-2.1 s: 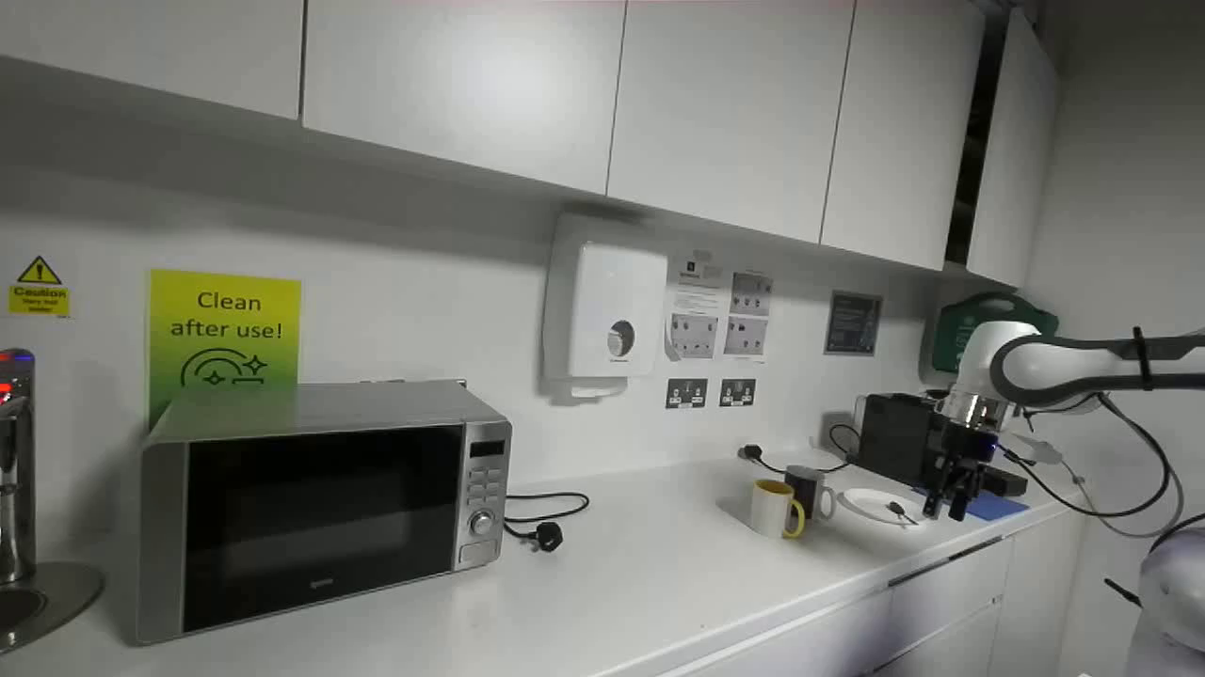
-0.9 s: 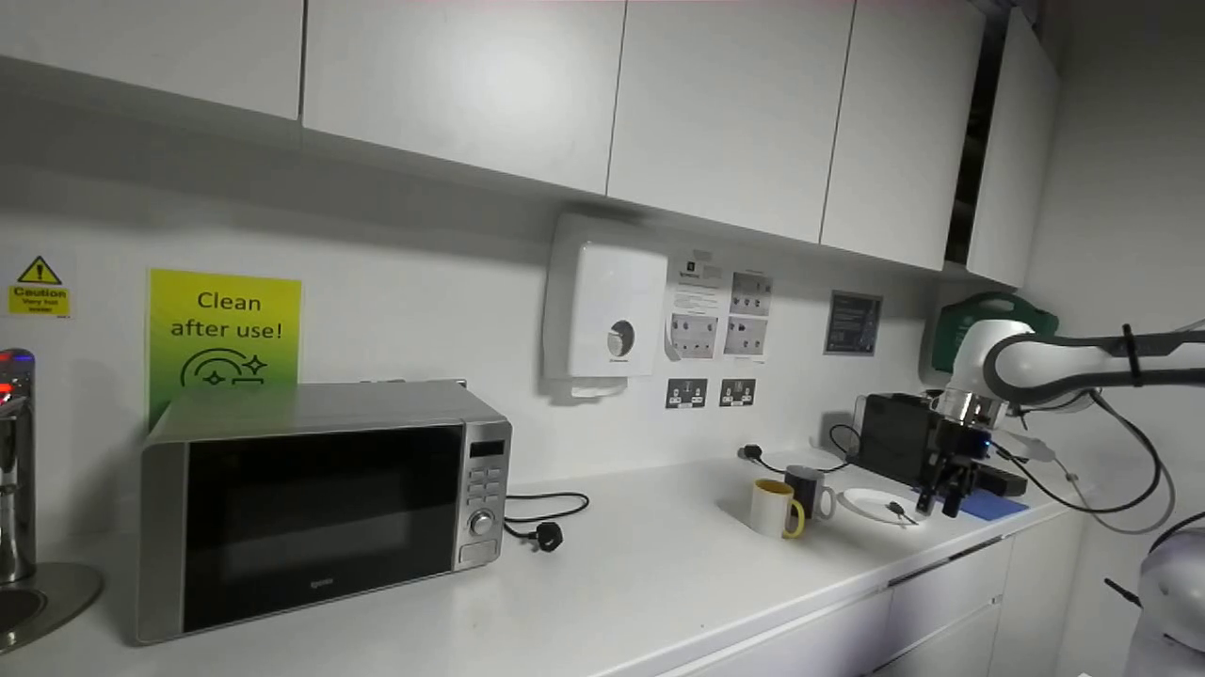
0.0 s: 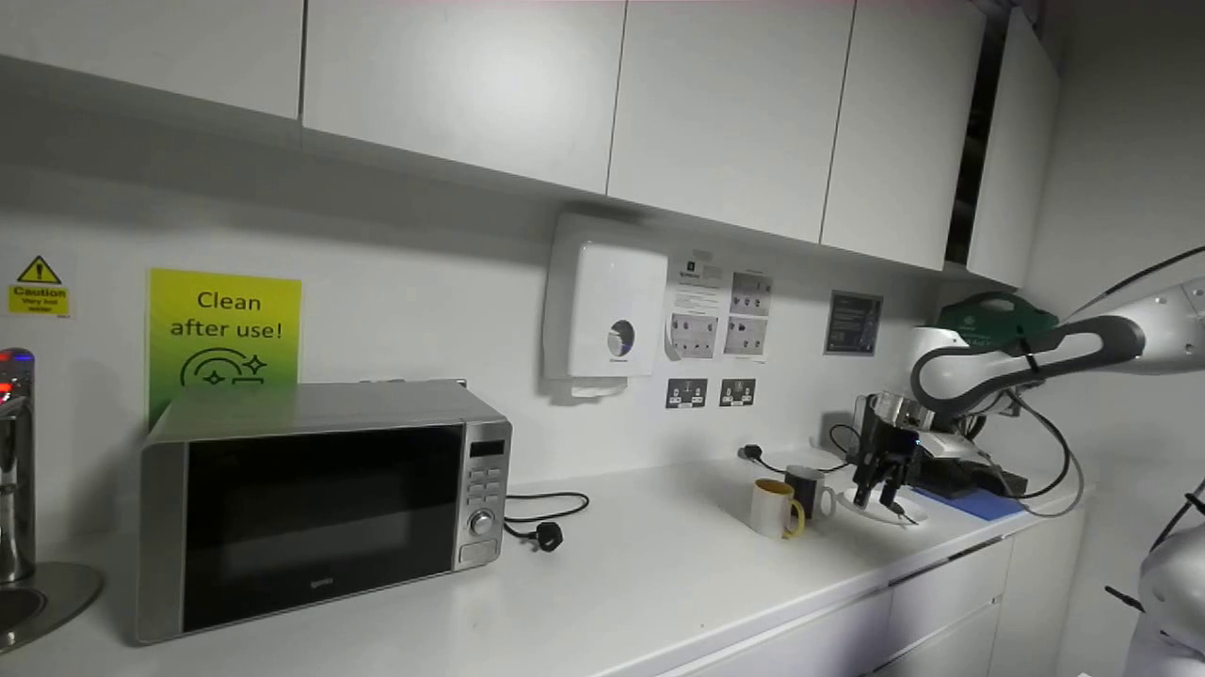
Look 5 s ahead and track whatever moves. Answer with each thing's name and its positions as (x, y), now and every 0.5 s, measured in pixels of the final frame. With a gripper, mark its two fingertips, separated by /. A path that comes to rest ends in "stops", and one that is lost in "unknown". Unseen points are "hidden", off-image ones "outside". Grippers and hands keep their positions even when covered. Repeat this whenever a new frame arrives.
gripper: (883, 504)/(859, 507) (850, 501)/(825, 504) (822, 502)/(797, 505) (807, 501)/(783, 505) (803, 501)/(779, 507) (797, 510)/(783, 513) (793, 517)/(790, 518) (788, 520)/(786, 521) (782, 525)/(780, 526) (772, 526)/(769, 526) (767, 522)/(756, 523)

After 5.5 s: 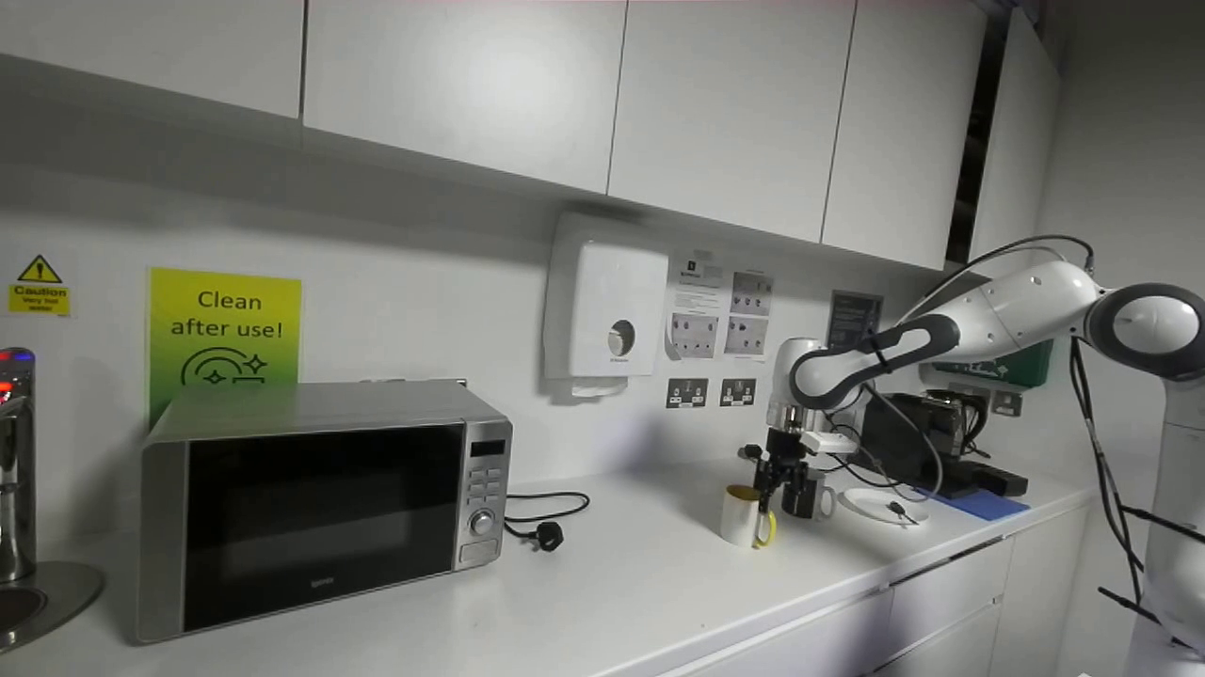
black mug with white handle: (806, 493) (806, 493) (806, 493) (806, 493) (806, 493) (805, 493) (797, 494) (781, 497) stops
gripper: (787, 513)/(763, 515) (820, 495)/(793, 496) (845, 486)/(821, 490) (848, 487)/(829, 496) (841, 497)/(828, 505) (835, 503)/(832, 505) (830, 503)/(826, 506) (810, 509)/(807, 511) (804, 511)/(801, 514) (805, 512)/(801, 514) (815, 515)/(808, 520)

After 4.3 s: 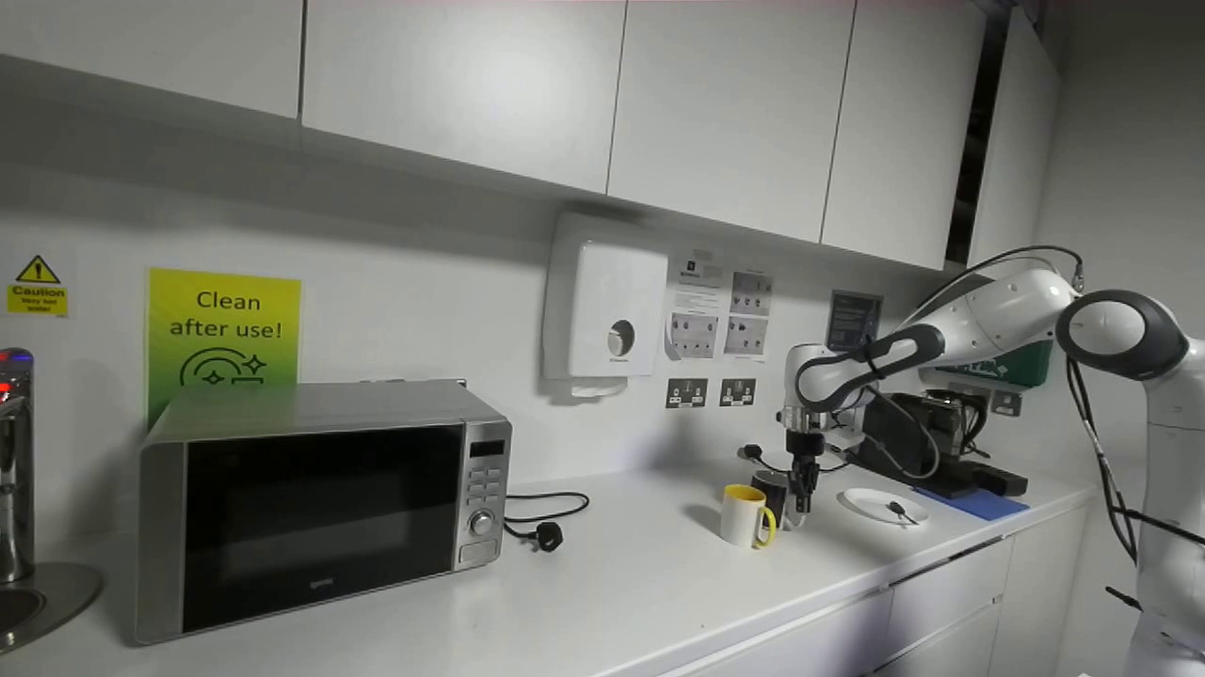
gripper: (804, 512)/(801, 514) (807, 512)/(804, 515) (825, 511)/(812, 519) (841, 489)/(823, 498) (833, 497)/(809, 503) (806, 510)/(779, 514) (796, 518)/(770, 525) (783, 513)/(759, 520) (772, 520)/(760, 523) stops

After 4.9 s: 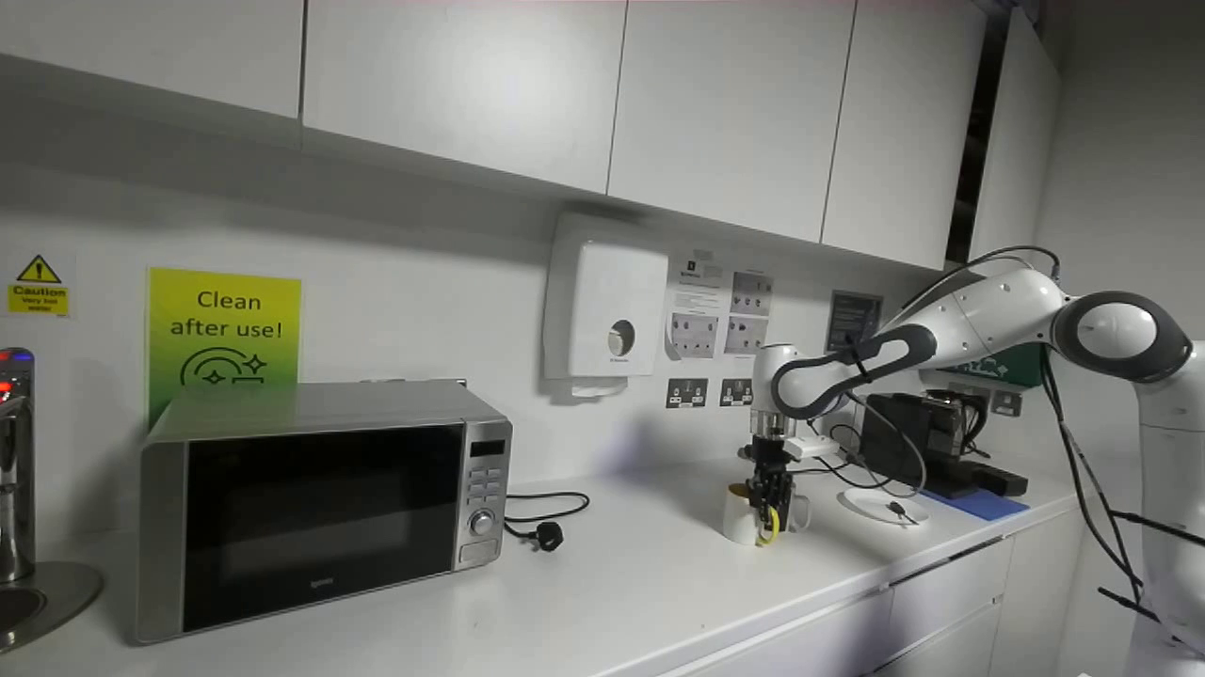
white mug with yellow handle: (747, 513) (747, 513) (747, 513) (746, 513) (743, 515) (741, 509) (748, 501) (760, 494) (769, 489) stops
gripper: (769, 524)/(765, 525) (775, 517)/(758, 522) (770, 515)/(758, 519) (768, 518)/(764, 519) (767, 518)/(763, 519) (764, 512)/(759, 512) (772, 502)/(768, 502) (785, 495)/(782, 493) (799, 492)/(796, 490) stops

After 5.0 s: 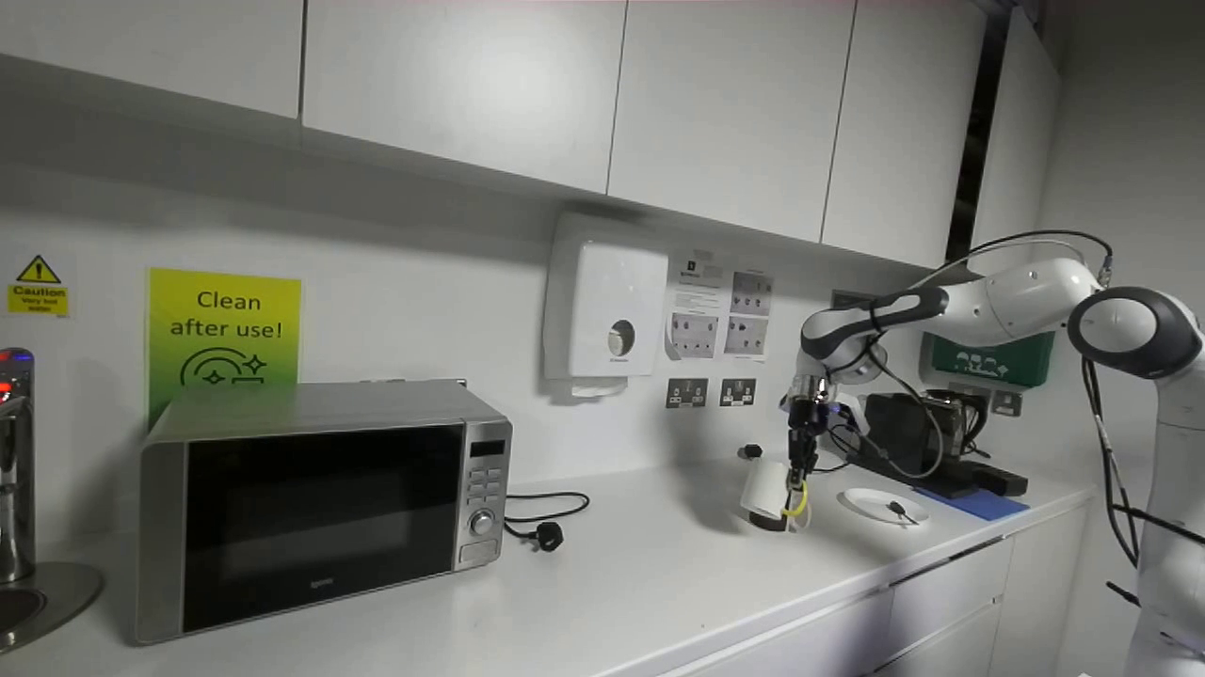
white mug with yellow handle: (770, 491) (770, 484) (770, 477) (771, 471) (774, 468) (774, 466) (775, 466) (774, 466) (774, 464) stops
gripper: (797, 492)/(795, 489) (802, 483)/(800, 479) (796, 481)/(793, 476) (797, 474)/(795, 469) (802, 472)/(800, 466) (801, 473)/(800, 467) (804, 473)/(802, 466) (803, 473)/(801, 466) (802, 471)/(800, 463) stops

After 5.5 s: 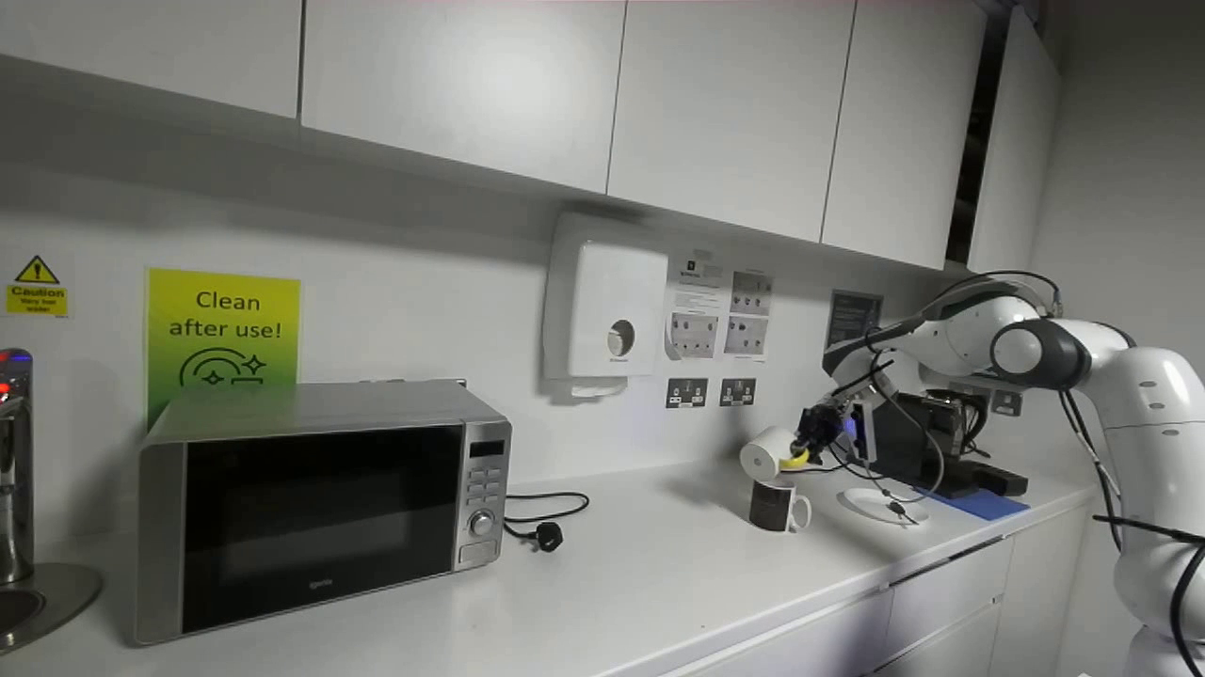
white mug with yellow handle: (772, 453) (770, 448) (768, 443) (770, 438) (770, 436) (770, 433) stops
gripper: (799, 460)/(797, 453) (796, 456)/(795, 448) (796, 450)/(795, 442) (798, 444)/(798, 436) (799, 441)/(798, 433) stops

